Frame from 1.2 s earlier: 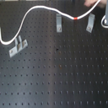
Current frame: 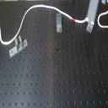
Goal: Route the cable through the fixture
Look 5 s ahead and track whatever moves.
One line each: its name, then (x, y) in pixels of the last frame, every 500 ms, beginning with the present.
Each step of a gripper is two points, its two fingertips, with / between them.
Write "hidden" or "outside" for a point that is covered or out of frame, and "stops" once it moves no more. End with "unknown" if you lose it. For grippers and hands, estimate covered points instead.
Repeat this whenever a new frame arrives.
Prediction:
robot gripper: outside outside (98, 6)/(100, 4) outside outside outside outside outside (85, 4)/(86, 3) (84, 9)/(85, 8) (81, 15)/(82, 14)

